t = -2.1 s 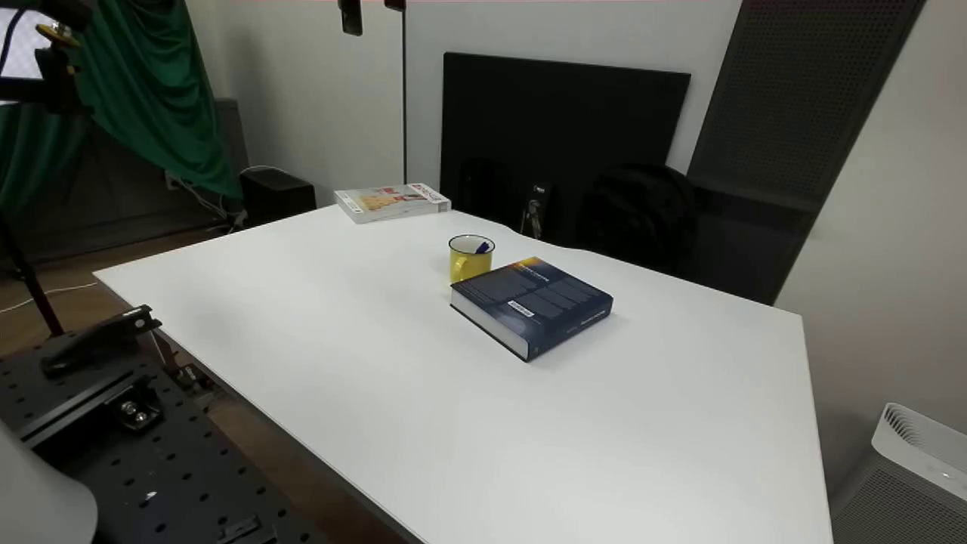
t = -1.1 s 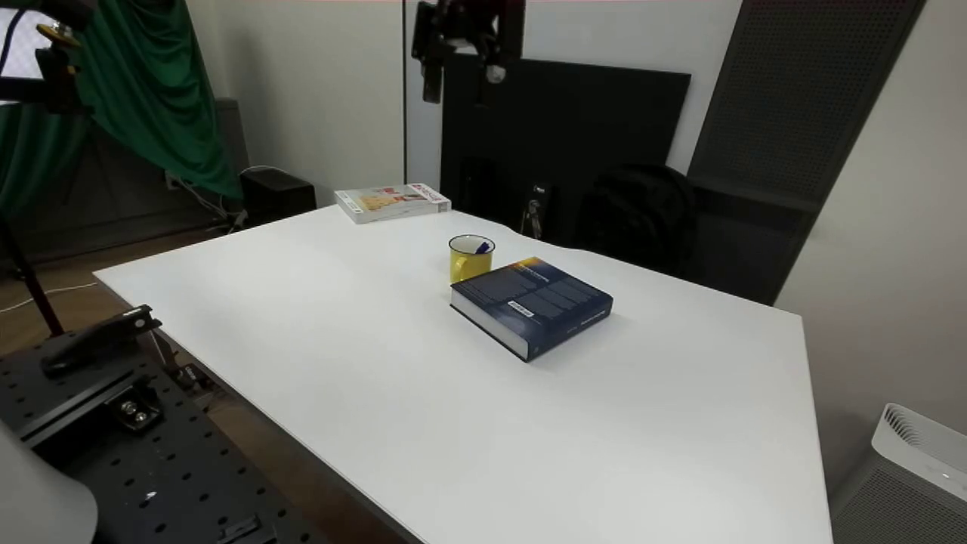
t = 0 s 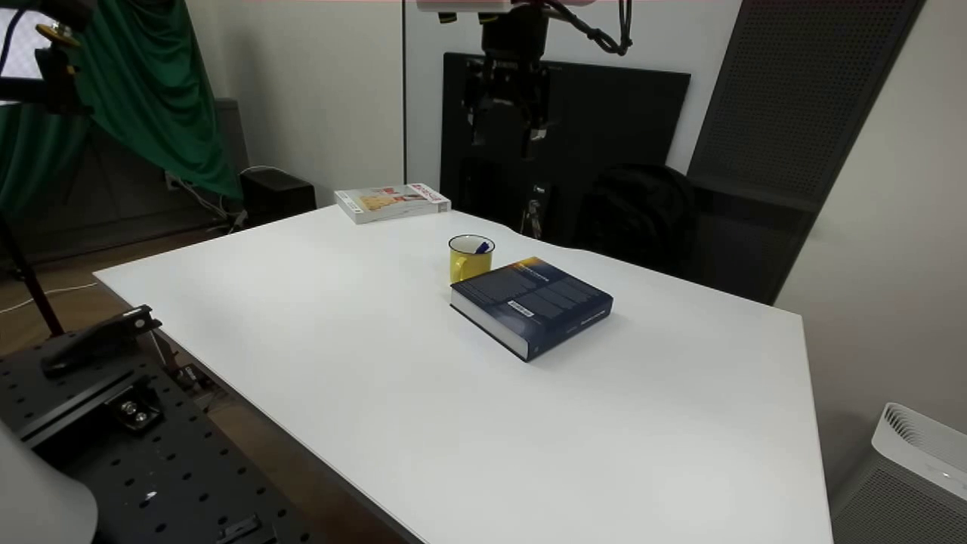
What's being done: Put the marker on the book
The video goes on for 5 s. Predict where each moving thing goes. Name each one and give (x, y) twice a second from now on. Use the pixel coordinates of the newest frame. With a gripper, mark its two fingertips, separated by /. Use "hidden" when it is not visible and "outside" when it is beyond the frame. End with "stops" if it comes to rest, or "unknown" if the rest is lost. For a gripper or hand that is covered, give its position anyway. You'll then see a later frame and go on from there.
gripper: (529, 157)/(483, 144) (530, 182)/(486, 167) (541, 212)/(503, 194) (529, 228)/(504, 203) (510, 238)/(492, 208) (502, 246)/(488, 214) (497, 252)/(482, 219) (494, 257)/(478, 224) (493, 259)/(475, 228) (495, 262)/(476, 231) (490, 258)/(479, 241)

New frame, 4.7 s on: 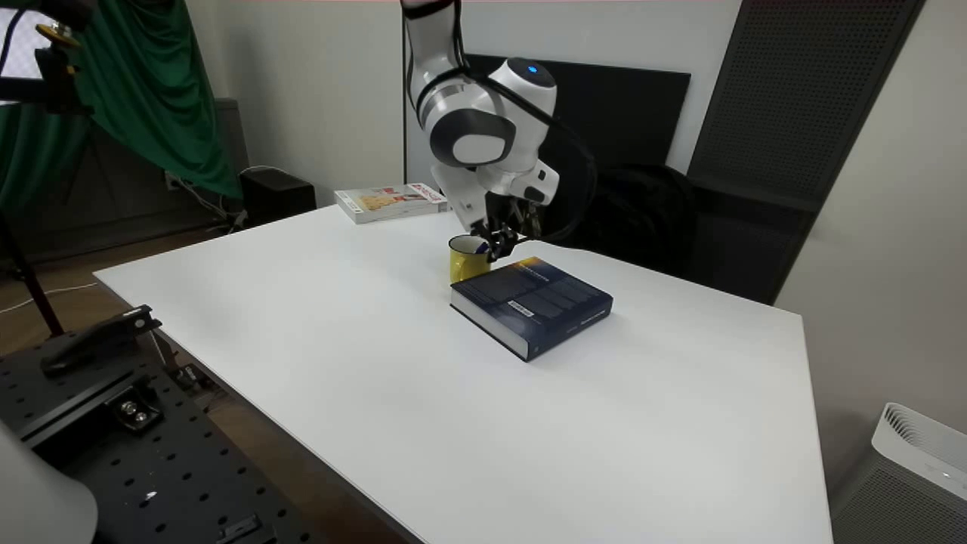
white marker with blue cap: (471, 261) (470, 257) (468, 251) (463, 240) (463, 218) (485, 203) (517, 204) (542, 227) (548, 244) (539, 262) (533, 285)
gripper: (493, 261)/(478, 236) (487, 253)/(480, 244) (480, 238)/(475, 232) (471, 222)/(466, 218) (470, 203)/(463, 199) (493, 185)/(486, 182) (528, 177)/(521, 175) (557, 201)/(549, 200) (550, 226)/(543, 224) (541, 239)/(533, 237) (545, 251)/(527, 245)

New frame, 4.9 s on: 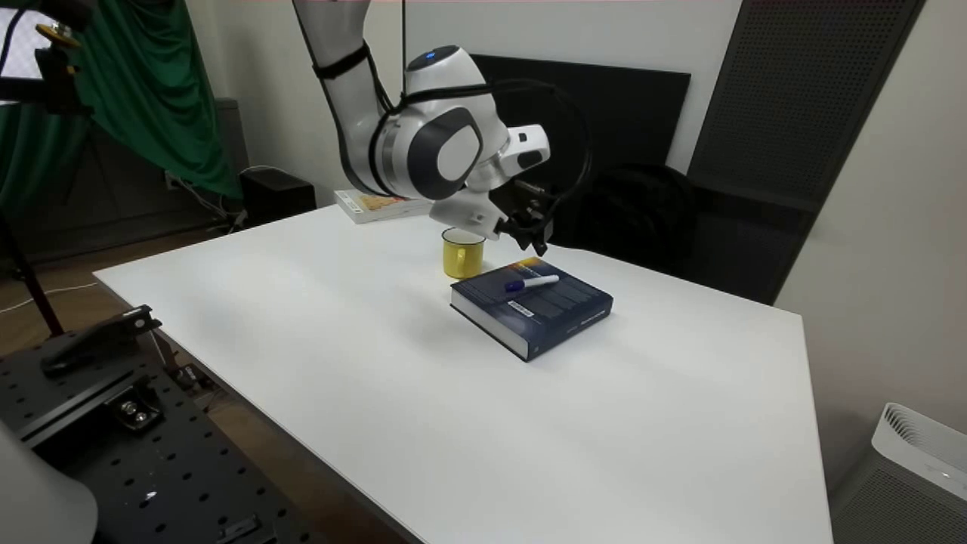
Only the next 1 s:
white marker with blue cap: (532, 283) (544, 295) (548, 298)
gripper: (543, 249)/(528, 245) (543, 280)/(511, 268) (525, 280)/(492, 270)

